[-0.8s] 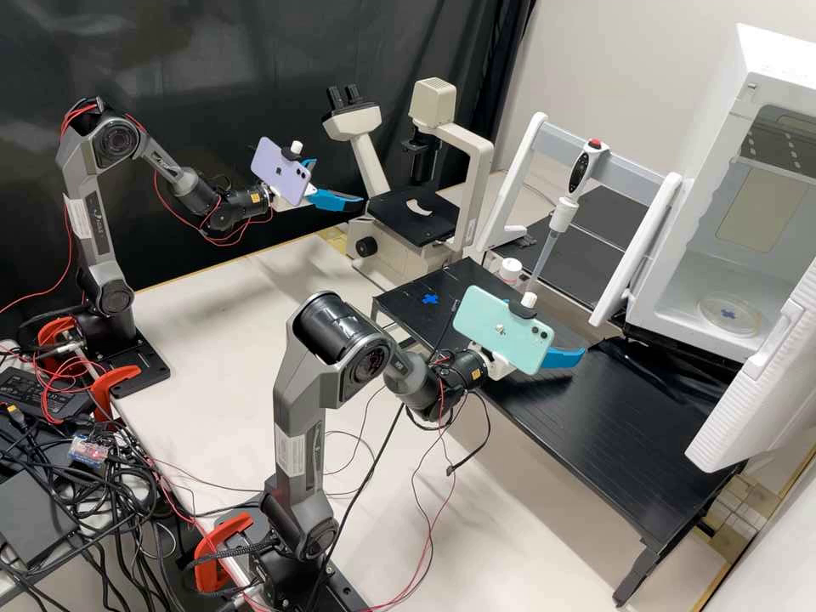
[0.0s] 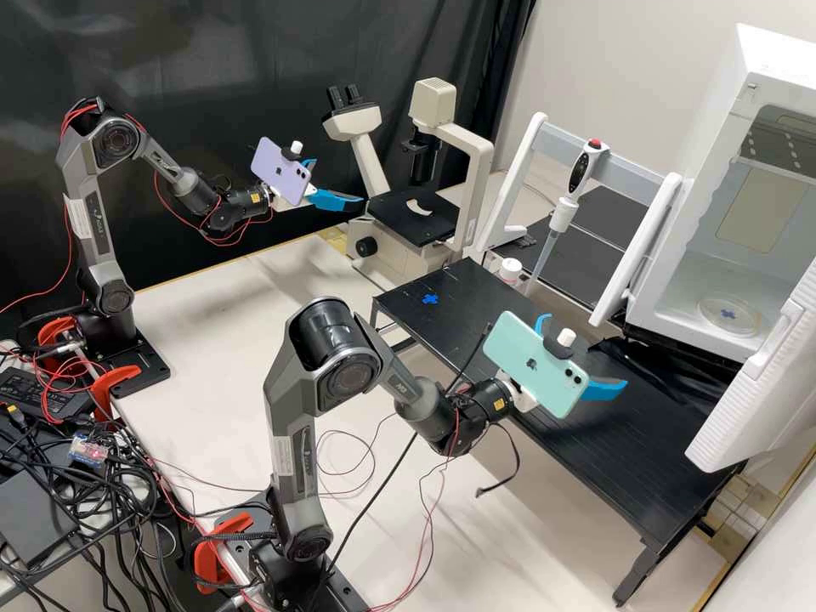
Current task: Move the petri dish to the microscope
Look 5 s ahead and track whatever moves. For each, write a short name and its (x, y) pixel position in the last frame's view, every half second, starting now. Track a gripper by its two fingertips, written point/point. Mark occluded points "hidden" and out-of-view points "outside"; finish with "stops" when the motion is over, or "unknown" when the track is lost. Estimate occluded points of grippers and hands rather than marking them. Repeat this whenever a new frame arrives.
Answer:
clear petri dish: (729, 315) (729, 315) (729, 315) (729, 315) (729, 315) (729, 315) (732, 315) (735, 318) (737, 323) (721, 332) (663, 323)
robot's right gripper: (623, 389)/(559, 327) (712, 390)/(644, 318) (761, 361)/(694, 293) (782, 338)/(713, 280) (765, 332)/(695, 284) (752, 325)/(707, 293) (754, 332)/(710, 299) (761, 334)/(716, 301) (765, 353)/(720, 316) (748, 354)/(701, 315) (695, 350)/(649, 306)

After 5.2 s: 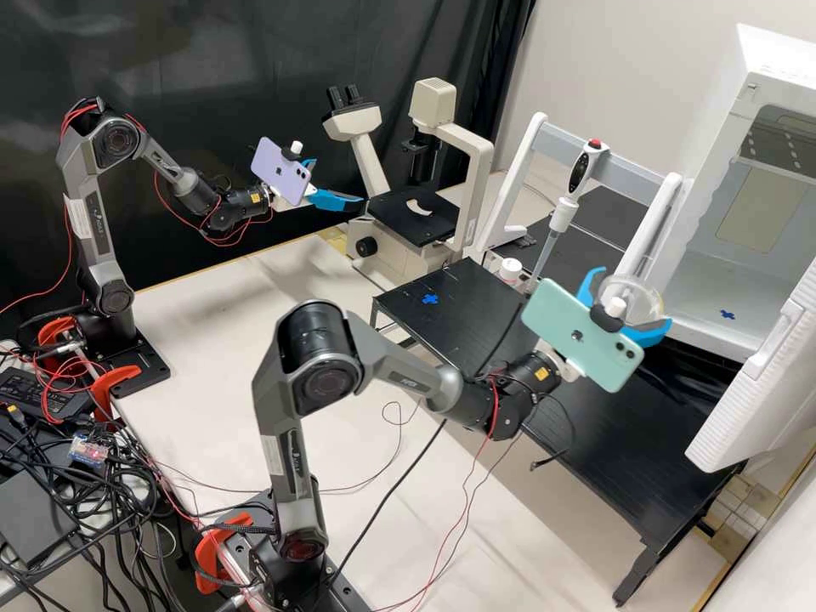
clear petri dish: (629, 301) (496, 236) (428, 217) hidden hidden hidden hidden hidden (420, 205) stops
robot's right gripper: (663, 324)/(613, 283) (531, 246)/(477, 227) (455, 218)/(403, 208) (433, 201)/(385, 195) (430, 213)/(386, 205) (439, 218)/(397, 208) (437, 214)/(397, 203) (444, 222)/(382, 208) (452, 231)/(391, 216) (438, 224)/(370, 211) (493, 232)/(415, 209)

